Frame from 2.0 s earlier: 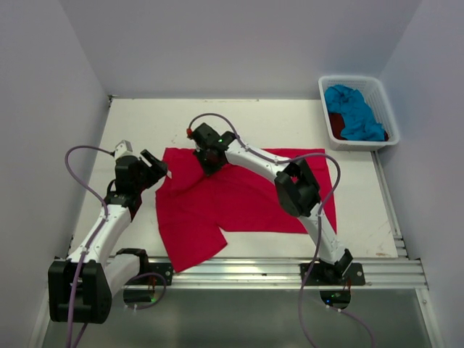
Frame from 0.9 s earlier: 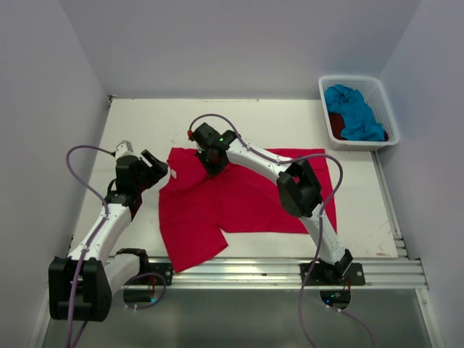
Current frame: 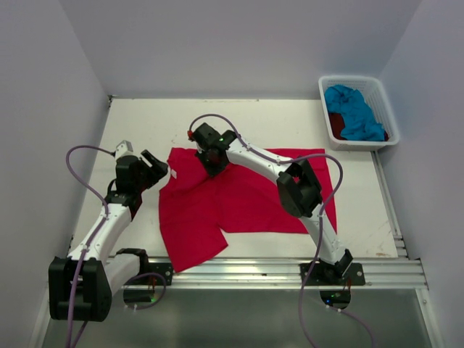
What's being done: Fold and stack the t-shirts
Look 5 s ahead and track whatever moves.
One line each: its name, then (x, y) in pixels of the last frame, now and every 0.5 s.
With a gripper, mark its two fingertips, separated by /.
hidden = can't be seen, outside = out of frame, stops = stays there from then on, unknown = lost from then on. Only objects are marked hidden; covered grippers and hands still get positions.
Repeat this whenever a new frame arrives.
robot's left gripper: (152, 175)/(165, 165) (152, 175)/(165, 165) (152, 175)/(165, 165) (151, 174)/(165, 165) (151, 174)/(165, 164) (151, 174)/(164, 164) (151, 174)/(164, 164) (151, 174)/(164, 164) (151, 174)/(164, 164) (151, 174)/(164, 164) (168, 167)/(169, 166)
robot's right gripper: (211, 176)/(213, 175) (210, 177)/(214, 174) (208, 178)/(212, 176) (205, 179)/(209, 177) (207, 178)/(211, 176) (208, 180)/(210, 179) (210, 180)/(213, 179) (211, 176)/(212, 176) (214, 175)/(214, 175) (219, 180)/(225, 176) (234, 174)/(234, 173)

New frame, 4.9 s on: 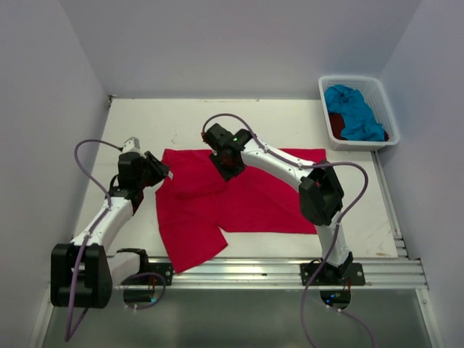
red t-shirt: (238, 199) (238, 199) (238, 199) (238, 199) (238, 199) (235, 197) (224, 193) stops
robot's left gripper: (162, 171)/(168, 167) (188, 158)/(188, 158) (175, 159)/(175, 159) (170, 167)/(170, 167) (180, 149)/(180, 149) (182, 164)/(182, 164) (169, 164)/(169, 164) stops
robot's right gripper: (228, 179)/(234, 175) (270, 160)/(270, 160) (281, 159)/(281, 159) (282, 159)/(282, 159) (282, 159)/(282, 159) (282, 160)/(282, 160) (285, 162)/(286, 162) (296, 161)/(301, 161) (308, 161)/(313, 161) (297, 149)/(300, 149) (303, 155)/(305, 155)

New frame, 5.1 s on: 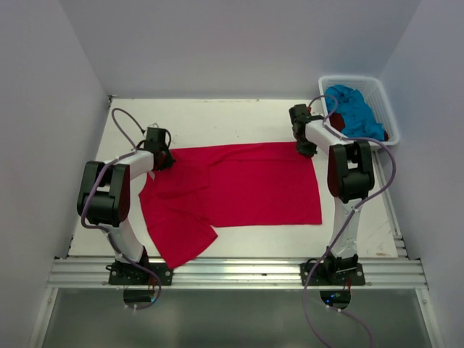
robot's right gripper: (309, 156)/(311, 156) (314, 156)/(318, 157) (302, 153)/(306, 154) (303, 157)/(306, 158) (306, 158)/(306, 158) (317, 160)/(317, 160) (308, 151)/(311, 152) (303, 160)/(307, 161) (308, 160)/(308, 160) (312, 160)/(313, 161) (301, 136)/(311, 138)

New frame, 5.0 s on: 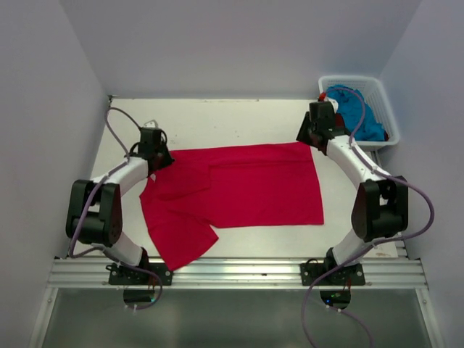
red t-shirt: (225, 194) (225, 194) (225, 194) (225, 194) (232, 184) (228, 174) (225, 176) stops
robot's left gripper: (170, 161)/(170, 161) (177, 170)/(177, 170) (182, 196)/(182, 196) (188, 202)/(188, 202) (199, 179)/(199, 179) (191, 171)/(191, 171) (178, 179)/(182, 177) (167, 210)/(179, 205) (156, 236)/(171, 230) (163, 234)/(176, 227) (166, 241)/(178, 235)
robot's right gripper: (301, 137)/(311, 140) (294, 158)/(294, 158) (295, 182)/(295, 182) (291, 188)/(291, 188) (283, 179)/(283, 179) (282, 172)/(282, 172) (287, 167)/(290, 168) (292, 179)/(301, 180) (292, 185)/(303, 188) stops

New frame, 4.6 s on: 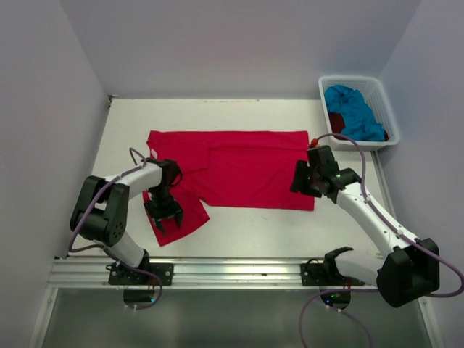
robot's left gripper: (165, 234)/(178, 228) (166, 240)/(177, 234) (172, 235)/(172, 235) (170, 233)/(175, 231) (171, 240)/(176, 238) (168, 245)/(174, 243) (170, 247)/(174, 246) (174, 246)/(174, 246) (182, 219)/(182, 219) stops
robot's right gripper: (291, 188)/(303, 191) (293, 189)/(305, 191) (300, 199)/(305, 200) (299, 199)/(305, 201) (298, 198)/(305, 200) (298, 198)/(306, 200) (299, 197)/(306, 199) (301, 195)/(308, 197) (301, 197)/(315, 200) (305, 196)/(318, 200) (310, 201)/(321, 205)

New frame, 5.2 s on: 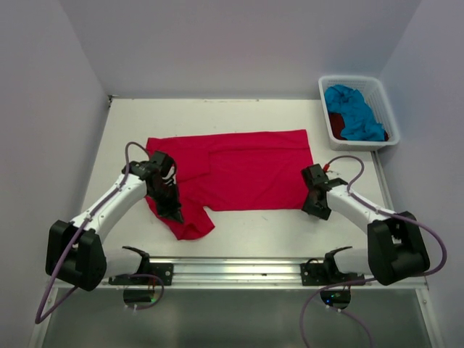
red t-shirt: (228, 177) (228, 177) (228, 177) (228, 177) (228, 177) (228, 176) (224, 174) (225, 168) (226, 162) stops
robot's left gripper: (183, 221)/(183, 221) (182, 221)/(182, 221) (182, 221)/(182, 221) (182, 222)/(182, 222) (182, 224)/(182, 224) (180, 215)/(180, 215) (174, 204)/(174, 204) (157, 179)/(157, 179) (157, 160)/(157, 160) (159, 140)/(159, 140) (156, 139)/(156, 139)
robot's right gripper: (310, 212)/(320, 216) (308, 206)/(318, 210) (312, 202)/(322, 210) (313, 205)/(321, 214) (316, 204)/(319, 208) (317, 199)/(317, 199) (313, 178)/(313, 178) (312, 163)/(312, 163) (311, 157)/(311, 157) (313, 151)/(313, 151) (313, 151)/(313, 151)

